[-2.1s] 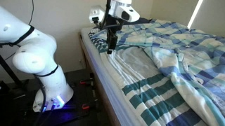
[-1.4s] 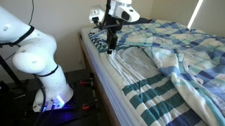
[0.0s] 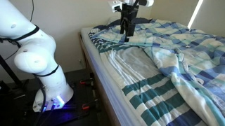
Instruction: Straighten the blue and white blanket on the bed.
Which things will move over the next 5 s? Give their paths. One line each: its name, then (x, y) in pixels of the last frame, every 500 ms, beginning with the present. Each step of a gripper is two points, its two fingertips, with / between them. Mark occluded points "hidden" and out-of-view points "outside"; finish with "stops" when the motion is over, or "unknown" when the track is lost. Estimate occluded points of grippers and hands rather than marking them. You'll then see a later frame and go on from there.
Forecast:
gripper: (127, 41)/(122, 34) (133, 39)/(128, 32) (143, 40)/(136, 34) (155, 37)/(145, 32) (159, 34)/(148, 29) (158, 34)/(148, 29) (161, 38)/(153, 33) (158, 48)/(154, 42) (159, 49)/(157, 45) (159, 46)/(159, 45) (158, 34)/(158, 34)

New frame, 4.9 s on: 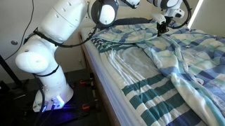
blue and white checked blanket: (182, 56) (182, 56) (182, 56) (181, 56) (180, 56) (179, 57) (178, 57) (177, 57) (176, 57) (173, 60) (171, 62)
gripper: (159, 37)/(158, 36) (155, 22)/(155, 22) (154, 19)/(153, 19) (151, 20)/(151, 19) (139, 19)/(138, 19) (123, 20)/(123, 20) (120, 22)/(120, 21) (118, 22)/(118, 21) (109, 21)/(109, 21) (103, 21)/(103, 21) (101, 19)/(100, 17)

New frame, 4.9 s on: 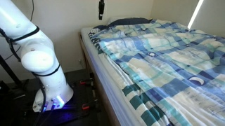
gripper: (101, 20)/(100, 18) (103, 16)/(101, 13) (107, 19)/(102, 15) (102, 19)/(99, 16) (85, 21)/(84, 17) (84, 22)/(83, 18) (87, 24)/(90, 22) (87, 28)/(92, 27) (86, 33)/(93, 33) (90, 36)/(98, 35) (94, 37)/(100, 36)

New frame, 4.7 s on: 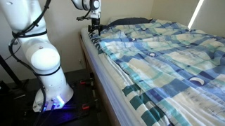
gripper: (92, 37)/(99, 35) (94, 38)/(100, 36) (94, 39)/(100, 37) (95, 39)/(100, 38) (98, 39)/(99, 39) (97, 35)/(97, 35) (90, 24)/(90, 24) (90, 23)/(91, 23) (91, 21)/(92, 21) (91, 18)/(93, 18) (90, 14)/(95, 15)

